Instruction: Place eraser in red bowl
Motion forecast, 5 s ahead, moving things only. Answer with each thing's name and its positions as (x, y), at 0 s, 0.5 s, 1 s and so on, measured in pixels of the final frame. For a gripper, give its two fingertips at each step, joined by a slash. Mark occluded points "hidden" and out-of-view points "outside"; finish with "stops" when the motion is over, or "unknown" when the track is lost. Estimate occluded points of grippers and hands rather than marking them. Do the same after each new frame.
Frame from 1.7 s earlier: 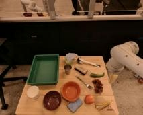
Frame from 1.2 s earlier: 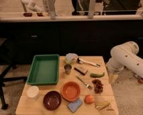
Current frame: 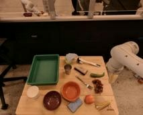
robot's right gripper: (110, 83)/(106, 66) (109, 82)/(107, 66) (106, 80)/(107, 65) (101, 79)/(103, 65) (97, 78)/(101, 64) (96, 78)/(100, 64) (93, 77)/(99, 64) (91, 75)/(98, 64) (89, 75)/(96, 65) (86, 75)/(93, 65) (84, 75)/(91, 66)

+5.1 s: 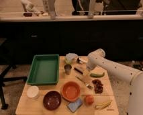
whiteboard eraser: (81, 70) (81, 70) (81, 70) (81, 70) (81, 70) (81, 70) (82, 68) (84, 65) (82, 70) (79, 75) (77, 79)
robot's right gripper: (84, 75)/(91, 66) (82, 76)/(90, 67) (80, 76)/(88, 67) (80, 76)/(87, 67) (82, 74)/(86, 69) (84, 71)/(84, 71) (86, 69)/(86, 68) (88, 68)/(89, 67) (89, 70)/(89, 69) (87, 75)/(87, 74) (84, 80)/(84, 79)

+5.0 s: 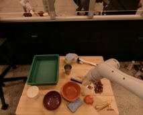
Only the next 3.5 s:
whiteboard eraser: (77, 79) (75, 84) (73, 87) (73, 88) stops
robot's right gripper: (84, 80)/(84, 79) (81, 85)/(81, 84) (80, 88)/(80, 87) (79, 88)/(79, 87) (79, 89)/(79, 87) (79, 89)/(79, 87) (78, 91)/(79, 85) (78, 95)/(80, 81)

